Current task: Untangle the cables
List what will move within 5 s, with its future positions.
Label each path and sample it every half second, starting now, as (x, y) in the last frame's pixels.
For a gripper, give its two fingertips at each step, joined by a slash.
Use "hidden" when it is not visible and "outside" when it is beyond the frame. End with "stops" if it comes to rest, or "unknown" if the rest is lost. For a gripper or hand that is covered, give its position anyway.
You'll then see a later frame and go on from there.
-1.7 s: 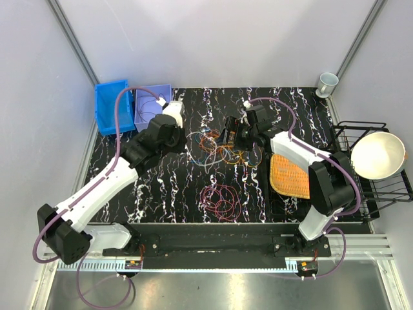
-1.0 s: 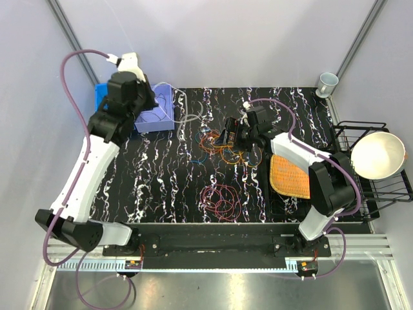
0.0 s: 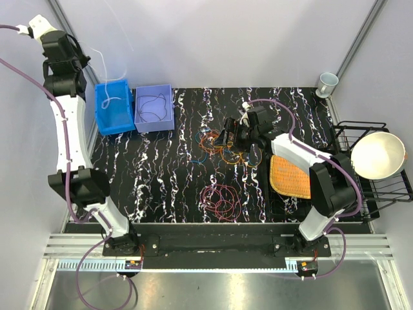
white cable: (108, 84) (116, 86) (120, 88) (123, 95) (121, 103) (118, 110) (116, 113) stops
robot's left gripper: (76, 53)/(76, 53) (79, 54)/(79, 54) (89, 58)/(89, 58) (99, 67)/(99, 67) (94, 78)/(94, 78) (88, 87)/(90, 85) (89, 90)/(108, 78) (80, 70)/(104, 60) (32, 93)/(53, 78) (36, 101)/(55, 90) (34, 101)/(52, 86)
robot's right gripper: (214, 144)/(229, 149) (214, 147)/(229, 152) (213, 148)/(228, 153) (213, 148)/(228, 153) (213, 148)/(228, 153) (212, 148)/(227, 153) (212, 149)/(227, 154) (212, 148)/(227, 154) (211, 148)/(225, 154) (211, 146)/(225, 152) (211, 152)/(225, 157)

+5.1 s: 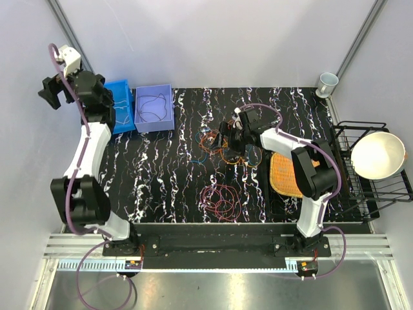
orange cable: (212, 142) (212, 142) (212, 142) (212, 142) (212, 142) (212, 142) (214, 141) (212, 124) (197, 107) (190, 138) (196, 156)
blue cable: (211, 150) (211, 150) (211, 150) (211, 150) (211, 150) (211, 150) (211, 150) (211, 146) (210, 142) stops
yellow cable: (233, 154) (233, 154) (233, 154) (233, 154) (233, 154) (233, 154) (233, 154) (227, 151) (220, 149) stops
robot's left gripper: (39, 94)/(60, 78) (113, 90)/(137, 84) (162, 125)/(180, 119) (191, 129)/(206, 128) (199, 135)/(210, 136) (202, 138)/(209, 139) (205, 139)/(205, 139) (208, 121)/(208, 121) (181, 82)/(181, 82) (178, 131)/(178, 131) (195, 139)/(195, 139)
robot's right gripper: (211, 149)/(225, 155) (216, 143)/(233, 148) (222, 138)/(240, 144) (224, 140)/(241, 145) (224, 140)/(241, 146) (223, 140)/(240, 146) (222, 140)/(239, 146) (218, 137)/(233, 143) (213, 123)/(226, 127) (211, 125)/(218, 122) (199, 137)/(204, 129)

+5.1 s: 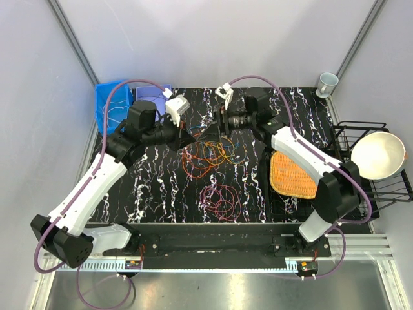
orange cable: (198, 158) (200, 157) (199, 155) (199, 154) (193, 130) (185, 98) (178, 64) (161, 63) (160, 88) (160, 103) (155, 111)
robot's left gripper: (196, 139)/(196, 139) (196, 139)/(196, 139) (193, 135)/(193, 135) (195, 133)/(195, 133) (150, 145)/(173, 147) (128, 166)/(152, 164) (124, 168)/(148, 164) stops
robot's right gripper: (198, 139)/(204, 132) (198, 141)/(200, 138) (196, 143)/(199, 139) (195, 145)/(195, 145) (193, 126)/(193, 126) (181, 85)/(181, 85) (171, 47)/(171, 47) (155, 41)/(155, 41) (159, 74)/(159, 74) (163, 89)/(163, 89) (153, 98)/(163, 95)

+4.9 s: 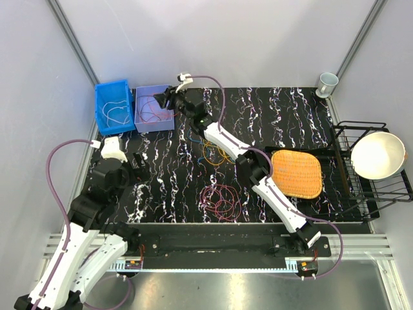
pink cable: (220, 201) (220, 201) (220, 201) (220, 201) (220, 201) (220, 201) (222, 199) (216, 189) (209, 178) stops
robot's left gripper: (124, 168)/(148, 164) (124, 169)/(148, 164) (125, 169)/(149, 165) (163, 173)/(181, 171) (187, 190)/(203, 190) (200, 195)/(211, 196) (206, 190)/(206, 190) (195, 154)/(195, 154) (191, 176)/(191, 176) (183, 156)/(202, 156) (186, 175)/(208, 176)
robot's right gripper: (154, 96)/(162, 94) (154, 104)/(166, 101) (167, 99)/(184, 98) (204, 115)/(223, 117) (213, 133)/(231, 136) (214, 134)/(231, 137) (213, 137)/(230, 140) stops

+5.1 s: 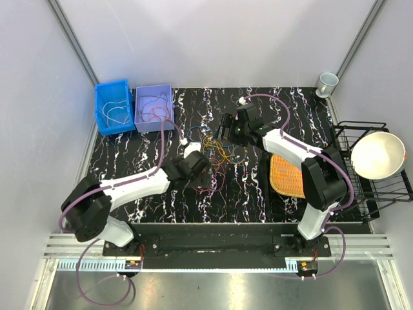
pink cable: (207, 178) (208, 179) (208, 179) (208, 179) (208, 179) (209, 179) (202, 175) (185, 167) (152, 146) (126, 115) (112, 100)
robot's left gripper: (186, 180)/(208, 181) (199, 180)/(219, 182) (204, 179)/(218, 181) (205, 180)/(221, 183) (211, 177)/(228, 180) (214, 176)/(224, 177) (219, 175)/(219, 175) (195, 163)/(195, 163) (158, 137)/(158, 137) (127, 94)/(127, 94) (102, 69)/(102, 69)

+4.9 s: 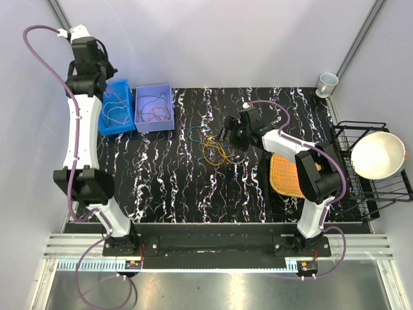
pink cable: (112, 99) (110, 103) (111, 110) (114, 116) hidden (114, 116) stops
blue cable: (210, 142) (210, 142) (210, 142) (210, 142) (210, 142) (210, 142) (210, 142) (210, 142) (210, 142) (202, 142) (189, 123)
robot's left gripper: (106, 68)/(106, 68) (107, 79)/(107, 79) (102, 89)/(111, 84) (104, 90)/(122, 80) (142, 101)/(162, 93) (170, 136)/(188, 133) (181, 147)/(197, 143) (186, 139)/(197, 135) (190, 139)/(193, 137) (189, 137)/(189, 137) (176, 106)/(176, 106)

